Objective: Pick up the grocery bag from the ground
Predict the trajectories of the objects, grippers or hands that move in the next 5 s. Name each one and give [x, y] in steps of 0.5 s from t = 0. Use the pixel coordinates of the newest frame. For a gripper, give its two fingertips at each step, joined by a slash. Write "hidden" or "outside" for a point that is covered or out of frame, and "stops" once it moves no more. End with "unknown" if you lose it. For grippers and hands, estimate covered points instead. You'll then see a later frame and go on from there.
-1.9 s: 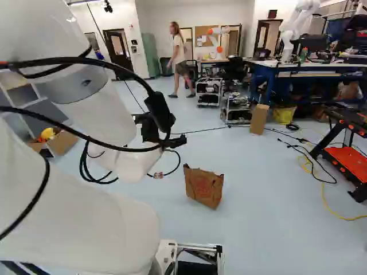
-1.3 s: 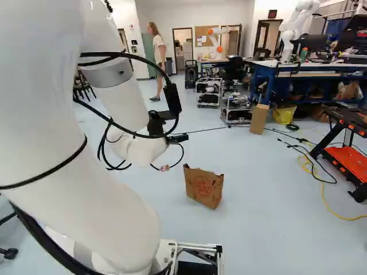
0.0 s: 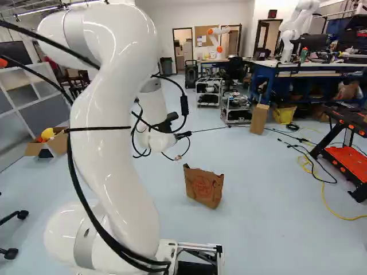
black robot gripper: [174, 131]/[191, 135] [180, 139]/[188, 144] [186, 146]/[185, 153] [191, 153]/[185, 161] [194, 160]/[189, 167] [198, 165]/[193, 172] [201, 169]/[196, 176] [204, 172]/[198, 179] [206, 176]/[203, 182] [206, 182]/[205, 184] [206, 180]/[205, 182]

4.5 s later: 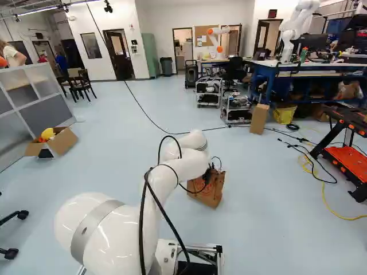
brown paper grocery bag: [206, 187] [206, 186] [207, 186] [207, 186] [204, 188] [201, 191] [198, 193] [193, 195] [188, 199] [181, 202] [175, 203]
black robot gripper: [206, 182]/[205, 184] [206, 180]/[205, 182] [206, 178]/[205, 180] [206, 176]/[205, 178] [205, 179]/[204, 181] [203, 181]/[202, 183] [200, 183]/[199, 185] [195, 186]/[194, 188] [190, 190]/[189, 191] [184, 193]/[183, 194] [178, 192]/[177, 194]

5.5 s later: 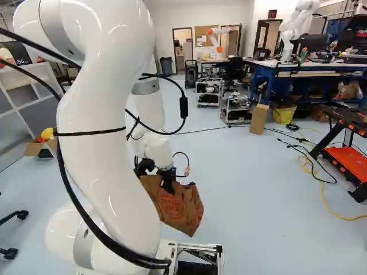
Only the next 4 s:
brown paper grocery bag: [173, 204] [173, 202] [175, 197] [178, 194] [177, 174] [175, 154] [174, 143] [173, 137] [172, 133]
black robot gripper: [174, 193]/[173, 195] [174, 191]/[173, 193] [175, 186]/[173, 188] [176, 179]/[174, 180] [175, 165]/[175, 166] [175, 151]/[177, 152] [173, 144]/[174, 145] [171, 140]/[173, 142] [171, 138]/[173, 139]

